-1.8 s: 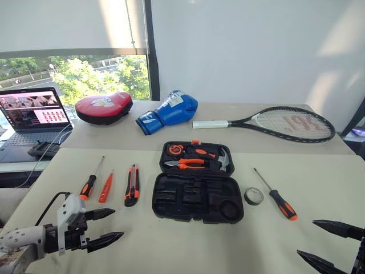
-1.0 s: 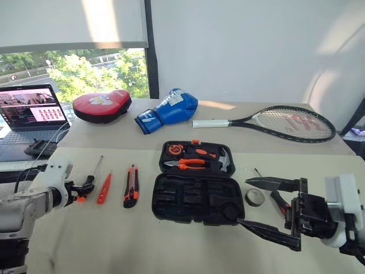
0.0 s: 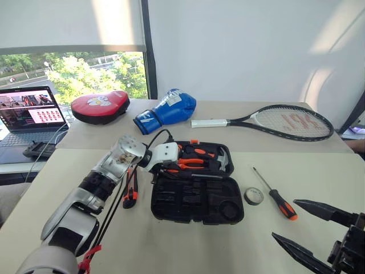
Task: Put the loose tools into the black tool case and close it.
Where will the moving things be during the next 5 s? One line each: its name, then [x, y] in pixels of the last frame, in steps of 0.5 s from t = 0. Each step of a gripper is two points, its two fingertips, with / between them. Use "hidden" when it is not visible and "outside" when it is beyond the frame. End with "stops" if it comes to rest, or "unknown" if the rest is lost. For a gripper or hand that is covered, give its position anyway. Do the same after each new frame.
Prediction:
small black and orange screwdriver: [189, 174] [189, 180] [190, 181] [192, 181] [190, 182] [190, 182] [190, 182] [188, 182] [185, 183] stops
large black and orange screwdriver: [278, 197] [281, 198] [281, 198] [281, 198] [281, 198] [281, 198] [281, 194] [251, 189] [210, 186] [208, 188] [206, 190]
left gripper: [180, 170]/[177, 178] [180, 178]/[178, 184] [186, 176]/[184, 181] [192, 174]/[191, 177] [191, 177]/[190, 181] [198, 171]/[200, 189] [203, 167]/[204, 189] [178, 172]/[177, 194] [139, 182]/[141, 207] [140, 181]/[143, 206] [141, 181]/[145, 205]
right gripper: [293, 201]/[271, 233] [299, 201]/[276, 233] [296, 192]/[276, 224] [293, 183]/[277, 215] [285, 179]/[265, 205] [285, 186]/[267, 195] [288, 193]/[275, 196] [259, 187]/[251, 194] [217, 182]/[213, 190] [212, 179]/[209, 185] [207, 177]/[206, 181]

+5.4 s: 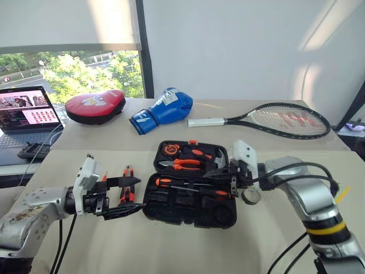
orange voltage tester pen: [101, 190] [101, 190] [101, 190] [102, 190] [132, 191] [170, 194] [178, 193] stops
left gripper: [141, 180]/[146, 204] [131, 173]/[140, 192] [117, 167]/[133, 179] [98, 188]/[110, 190] [125, 192]/[131, 196] [162, 190]/[164, 198] [171, 186]/[172, 197] [175, 183]/[175, 193] [178, 181]/[177, 184] [175, 182]/[175, 186] [144, 156]/[157, 163]
right gripper: [204, 175]/[202, 178] [200, 174]/[200, 177] [193, 172]/[195, 176] [218, 171]/[211, 197] [235, 181]/[226, 213] [252, 191]/[240, 225] [256, 196]/[243, 230] [257, 196]/[244, 230] [257, 195]/[244, 229] [257, 197]/[244, 231] [254, 194]/[244, 228]

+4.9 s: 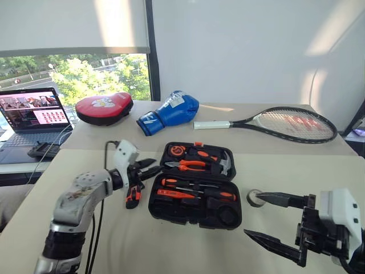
orange and black utility knife: [135, 187] [141, 181] [150, 174] [179, 203] [188, 208] [187, 209] [185, 210] stops
left gripper: [156, 160]/[163, 167] [144, 164]/[156, 170] [145, 175]/[156, 179] [173, 200]/[176, 217] [180, 203]/[182, 219] [179, 202]/[180, 218] [180, 199]/[178, 213] [185, 184]/[184, 188] [176, 197]/[175, 200] [177, 196]/[176, 199] [176, 176]/[182, 198]
right gripper: [255, 195]/[244, 229] [254, 193]/[244, 228] [254, 192]/[245, 227] [261, 200]/[250, 235] [263, 201]/[250, 236] [273, 197]/[263, 232] [281, 194]/[274, 230] [274, 197]/[269, 235] [271, 198]/[263, 234] [267, 191]/[253, 218] [267, 190]/[253, 207]

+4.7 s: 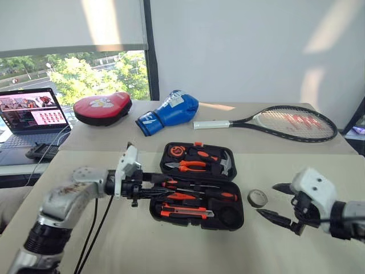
small black and orange screwdriver: [188, 184] [188, 184] [188, 184] [188, 184] [188, 184] [186, 184] [183, 184] [184, 181] [190, 171] hidden hidden
large black and orange screwdriver: [209, 194] [209, 194] [209, 194] [209, 194] [209, 194] [208, 194] [205, 194] [206, 188] [211, 177] [205, 190] hidden
orange voltage tester pen: [179, 195] [179, 195] [179, 195] [179, 195] [179, 195] [177, 195] [174, 196] [176, 192] [182, 181] [180, 189] hidden
orange and black utility knife: [186, 212] [186, 212] [186, 212] [186, 212] [186, 212] [185, 212] [182, 212] [185, 206] [190, 194] [186, 205] hidden
roll of black tape: [257, 198] [258, 199] [262, 200] [230, 213] [229, 215] [228, 216] [226, 215] [227, 207] [232, 195] [229, 212] hidden
black tool case: [197, 186] [197, 186] [197, 186] [197, 186] [197, 186] [196, 186] [193, 186] [194, 180] [202, 165] [200, 192] [197, 194]
left gripper: [172, 178]/[176, 192] [179, 175]/[186, 203] [180, 175]/[186, 201] [168, 187]/[171, 216] [158, 175]/[166, 196] [160, 163]/[168, 174] [167, 156]/[172, 159] [166, 153]/[168, 156] [164, 143]/[164, 146] [155, 168]/[156, 175] [143, 189]/[143, 192]
right gripper: [272, 187]/[256, 210] [263, 193]/[252, 205] [263, 198]/[255, 205] [233, 211]/[225, 221] [224, 198]/[218, 208] [223, 178]/[219, 186] [227, 162]/[225, 164] [228, 158]/[227, 160] [240, 149]/[239, 152] [253, 192]/[246, 201] [225, 225]/[223, 229]

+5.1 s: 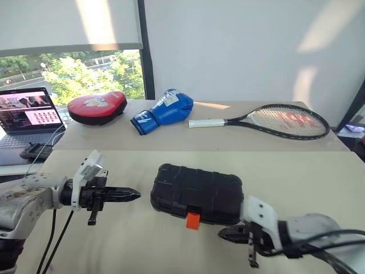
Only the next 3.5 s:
black tool case: [197, 195] [197, 167] [198, 166] [196, 166] stops
left gripper: [140, 193]/[141, 196] [147, 193]/[147, 196] [174, 162]/[184, 182] [181, 163]/[189, 182] [179, 165]/[185, 184] [177, 166]/[183, 186] [178, 167]/[185, 188] [180, 169]/[186, 190]
right gripper: [220, 232]/[218, 235] [228, 172]/[226, 175] [232, 178]/[219, 190] [225, 178]/[209, 187] [220, 180]/[209, 184] [216, 178]/[207, 182] [217, 182]/[212, 185] [216, 179]/[214, 182]

